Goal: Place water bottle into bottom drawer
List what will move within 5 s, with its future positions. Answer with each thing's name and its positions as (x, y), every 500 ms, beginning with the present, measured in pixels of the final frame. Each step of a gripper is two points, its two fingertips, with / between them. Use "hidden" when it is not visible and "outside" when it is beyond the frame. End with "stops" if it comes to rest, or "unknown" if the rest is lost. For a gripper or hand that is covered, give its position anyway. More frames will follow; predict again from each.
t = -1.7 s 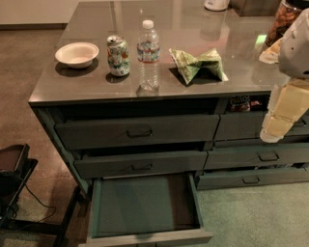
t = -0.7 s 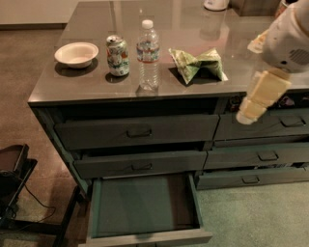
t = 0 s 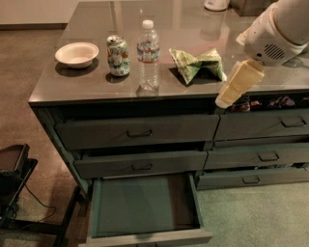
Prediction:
robot gripper: (221, 104)/(239, 40) (199, 94)/(221, 37) (179, 82)/(205, 33) (164, 73)/(191, 30) (154, 70)/(182, 30) (147, 71)/(174, 31) (141, 71)/(169, 33) (139, 71)/(166, 33) (136, 69)/(164, 32) (133, 66)/(160, 31) (129, 63)/(156, 30)

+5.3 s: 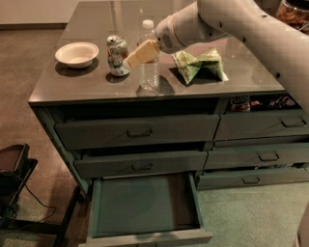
clear plastic water bottle: (149, 57) (148, 57) (148, 56) (148, 57) (147, 58) (148, 60) (148, 65) (150, 69) (148, 92) (144, 125) (138, 162)
robot gripper: (126, 65)/(151, 31) (129, 60)/(143, 38) (131, 58)/(140, 42) (132, 57)/(139, 43) (131, 58)/(139, 44) (131, 61)/(138, 47) (132, 66)/(139, 50) (133, 70)/(141, 53) (131, 94)/(139, 76) (128, 127)/(136, 109) (124, 163)/(132, 146)

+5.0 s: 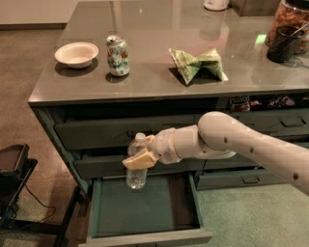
clear plastic water bottle: (138, 162) (139, 165) (140, 175) (142, 183) (143, 186) (143, 192) (142, 197) (143, 199) (143, 200) (144, 201) (145, 202)
robot gripper: (124, 163)/(132, 146) (125, 167)/(133, 150) (127, 178)/(135, 160) (130, 188)/(136, 169) (132, 192)/(137, 174) (133, 198)/(138, 181) (133, 204)/(136, 188) (134, 206)/(137, 189) (136, 207)/(137, 191) (137, 208)/(138, 192) (139, 208)/(140, 193)

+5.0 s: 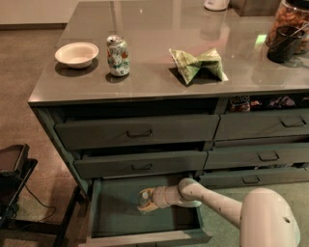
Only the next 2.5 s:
robot gripper: (139, 208)/(140, 193) (138, 208)/(140, 193) (138, 208)/(140, 193) (138, 208)/(139, 193) (140, 214)/(142, 187) (142, 220)/(145, 181)

